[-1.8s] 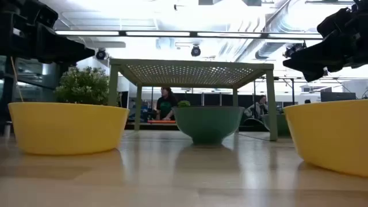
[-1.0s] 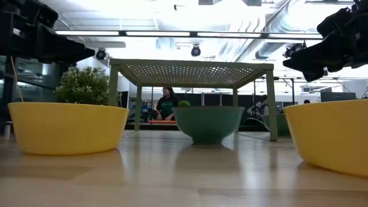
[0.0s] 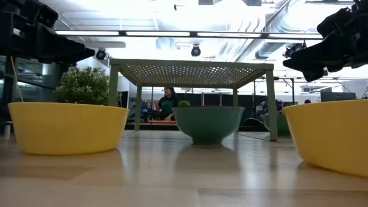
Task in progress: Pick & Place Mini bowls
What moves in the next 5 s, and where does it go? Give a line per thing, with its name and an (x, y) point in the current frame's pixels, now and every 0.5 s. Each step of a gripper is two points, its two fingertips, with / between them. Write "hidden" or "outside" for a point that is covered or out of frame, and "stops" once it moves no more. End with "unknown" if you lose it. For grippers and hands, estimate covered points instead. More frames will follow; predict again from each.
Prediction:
robot's right gripper: (290, 59)/(283, 65) (290, 59)/(283, 65) (290, 59)/(283, 65) (290, 59)/(283, 65) (289, 59)/(283, 65) (291, 55)/(283, 62) (283, 42)/(281, 48) (291, 29)/(290, 33) (305, 41)/(301, 43) (313, 59)/(309, 60) (304, 70)/(304, 72)

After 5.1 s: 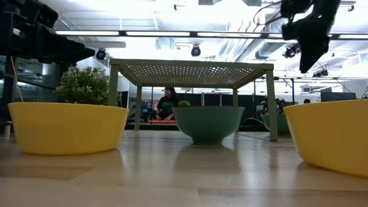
green mini bowl: (281, 124) (281, 124) (281, 124) (281, 124) (281, 124) (281, 124) (281, 124) (283, 123) (286, 121) (292, 115) (297, 95)
robot's right gripper: (300, 72)/(302, 75) (294, 92)/(300, 94) (294, 107)/(301, 109) (296, 120)/(305, 121) (291, 121)/(302, 122) (294, 121)/(302, 122) (297, 121)/(300, 122) (296, 121)/(296, 121) (298, 116)/(298, 116) (302, 107)/(302, 107) (308, 89)/(308, 89)

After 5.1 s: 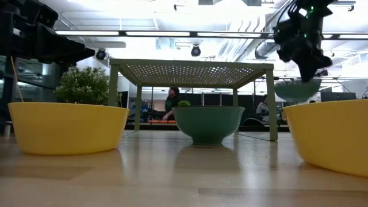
green mini bowl: (297, 91) (276, 52) (262, 46) (236, 52) (227, 58) stops
robot's right gripper: (305, 83)/(305, 83) (282, 52)/(282, 52) (267, 50)/(267, 50) (238, 53)/(238, 53) (238, 63)/(238, 63) (236, 59)/(236, 59) (236, 59)/(236, 60) (238, 65)/(238, 65) (239, 61)/(243, 66) (265, 37)/(267, 41) (317, 39)/(316, 45)

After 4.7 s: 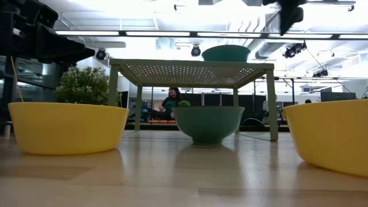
robot's right gripper: (284, 31)/(285, 36) (329, 49)/(327, 54) (339, 71)/(338, 74) (339, 68)/(336, 73) (351, 62)/(347, 68) (367, 57)/(361, 64) outside outside outside outside outside

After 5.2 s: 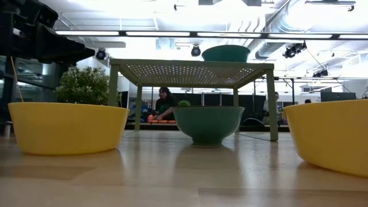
green mini bowl: hidden hidden hidden hidden hidden hidden (342, 5) (297, 2) (246, 7) (228, 31) (227, 42)
robot's right gripper: outside outside outside outside outside outside outside outside (250, 9)/(250, 9) (235, 38)/(235, 38) (237, 43)/(237, 43)

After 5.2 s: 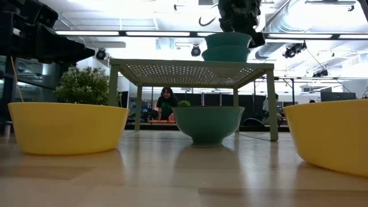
green mini bowl: (228, 45) (228, 55) stops
robot's right gripper: (238, 48)/(238, 48) (238, 58)/(238, 58) (236, 58)/(237, 59) (232, 55)/(237, 62) (228, 45)/(232, 52) (234, 26)/(235, 32) (268, 27)/(269, 33) (306, 39)/(305, 46) (351, 74)/(347, 81) outside outside/(367, 118)

